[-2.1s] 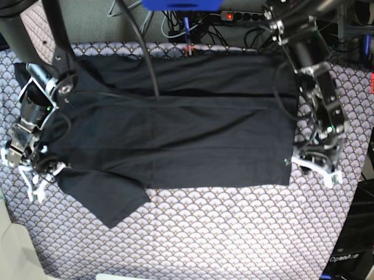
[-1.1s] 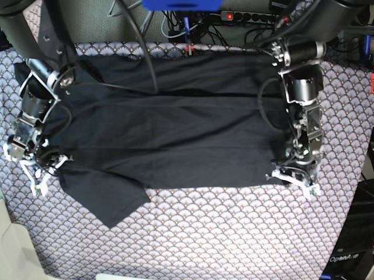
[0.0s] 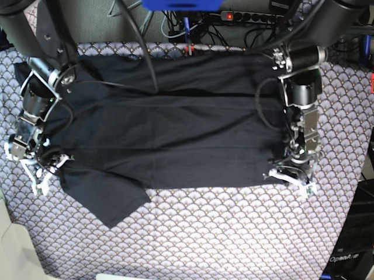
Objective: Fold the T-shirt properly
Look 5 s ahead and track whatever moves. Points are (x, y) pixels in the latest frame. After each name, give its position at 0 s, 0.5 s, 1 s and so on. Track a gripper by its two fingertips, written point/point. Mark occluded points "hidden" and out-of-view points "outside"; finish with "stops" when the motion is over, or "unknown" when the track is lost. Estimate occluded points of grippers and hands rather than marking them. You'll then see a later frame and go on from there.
dark T-shirt: (162, 126) (162, 126) (161, 118) (159, 106) (156, 98) (154, 92) (153, 90) (153, 88) stops
robot's left gripper: (288, 182)/(282, 184) (292, 185)/(291, 185) (298, 170)/(297, 170) (302, 149)/(300, 149) (313, 132)/(312, 132) (315, 116)/(313, 116) (317, 104)/(316, 103) (322, 97)/(320, 97) (322, 89)/(314, 87) (320, 86)/(311, 85) (320, 89)/(311, 88)
robot's right gripper: (62, 166)/(61, 166) (59, 166)/(58, 167) (43, 153)/(42, 153) (27, 141)/(26, 141) (28, 115)/(26, 116) (26, 97)/(25, 97) (17, 87)/(16, 87) (29, 74)/(28, 74) (25, 67)/(23, 67) (25, 67)/(24, 67) (30, 64)/(22, 64)

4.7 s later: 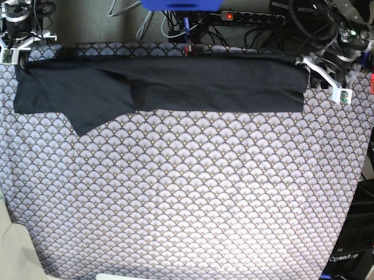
robot's left gripper: (320, 87)/(311, 86) (320, 90)/(311, 88) (319, 95)/(311, 94) (317, 92)/(308, 92) (317, 93)/(308, 92) (322, 92)/(313, 92) stops
robot's right gripper: (25, 66)/(24, 66) (30, 62)/(22, 62) (28, 66)/(19, 66) (23, 67)/(14, 67) (17, 98)/(0, 97) (51, 120)/(32, 123) (69, 130)/(51, 134) (72, 122)/(55, 124) (75, 112)/(58, 114) (72, 115)/(71, 116) (63, 129)/(62, 129)

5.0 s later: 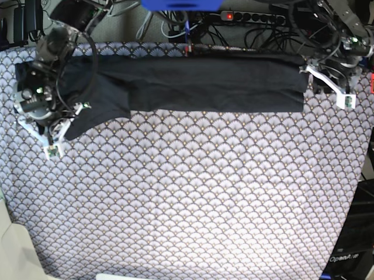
robot's left gripper: (323, 92)/(314, 92) (323, 92)/(314, 92) (321, 90)/(313, 90) (324, 90)/(316, 90) (327, 91)/(318, 91) (331, 93)/(315, 92) (332, 92)/(315, 92) (310, 86)/(293, 86) (302, 91)/(286, 92) (284, 85)/(277, 85) (266, 88)/(264, 88)
robot's right gripper: (63, 129)/(62, 129) (56, 98)/(55, 99) (41, 83)/(40, 83) (46, 73)/(45, 73) (39, 70)/(31, 71) (22, 87)/(14, 88) (30, 92)/(29, 92) (37, 89)/(36, 89) (40, 89)/(39, 89) stops

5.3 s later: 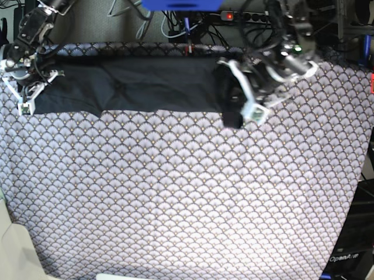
dark T-shirt: (134, 85) (124, 85) (115, 84) stops
robot's left gripper: (231, 99)/(229, 97) (186, 101)/(183, 100) (137, 89)/(134, 87) (130, 87)/(127, 85) (127, 100)/(112, 89) (151, 83)/(138, 73) (167, 90)/(167, 90) stops
robot's right gripper: (43, 90)/(42, 90) (43, 90)/(42, 91) (43, 90)/(42, 90) (43, 90)/(42, 90) (43, 89)/(42, 89) (39, 88)/(38, 88) (21, 86)/(20, 87) outside (5, 86)/(4, 86) (12, 101)/outside (13, 89)/(0, 88)

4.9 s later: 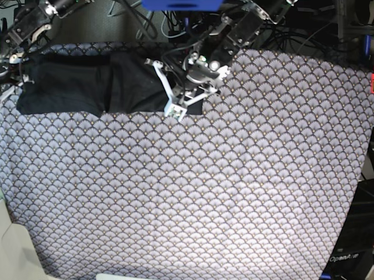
dark T-shirt: (113, 83) (113, 83) (113, 83) (113, 83) (113, 83) (114, 83) (121, 83) (129, 84) (138, 84) (140, 85) (147, 87)
robot's left gripper: (168, 90)/(167, 90) (168, 90)/(168, 90) (168, 90)/(168, 90) (168, 90)/(168, 90) (168, 88)/(168, 88) (168, 88)/(168, 88) (164, 95)/(164, 95) (191, 98)/(191, 98) (238, 93)/(238, 93) stops
robot's right gripper: (8, 97)/outside (13, 88)/(1, 88) (23, 88)/(8, 86) (33, 94)/(17, 94) (37, 89)/(22, 87) (37, 87)/(35, 87) (38, 101)/(37, 101) (46, 101)/(44, 101) (85, 94)/(83, 95) (84, 96)/(82, 97) (112, 112)/(110, 114)

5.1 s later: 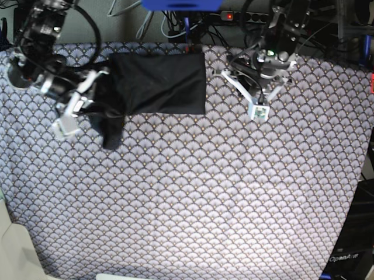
dark T-shirt: (148, 87) (153, 87) (158, 86) (161, 86) (166, 84) (170, 82) (170, 82) (170, 82) (170, 82) (167, 84) (162, 89)
robot's left gripper: (238, 95)/(238, 94) (239, 95)/(239, 95) (240, 95)/(240, 95) (240, 94)/(240, 94) (240, 94)/(240, 94) (241, 94)/(241, 94) (256, 77)/(256, 77) (247, 67)/(247, 67) (226, 51)/(226, 51) (200, 68)/(200, 67) (200, 114)/(200, 114)
robot's right gripper: (122, 113)/(120, 114) (166, 92)/(165, 93) (183, 82)/(181, 83) (185, 83)/(183, 85) (197, 83)/(195, 86) (199, 85)/(190, 96) (177, 93)/(175, 96) (131, 100)/(129, 102) (98, 117)/(96, 119) (126, 90)/(124, 91) (142, 60)/(141, 61)

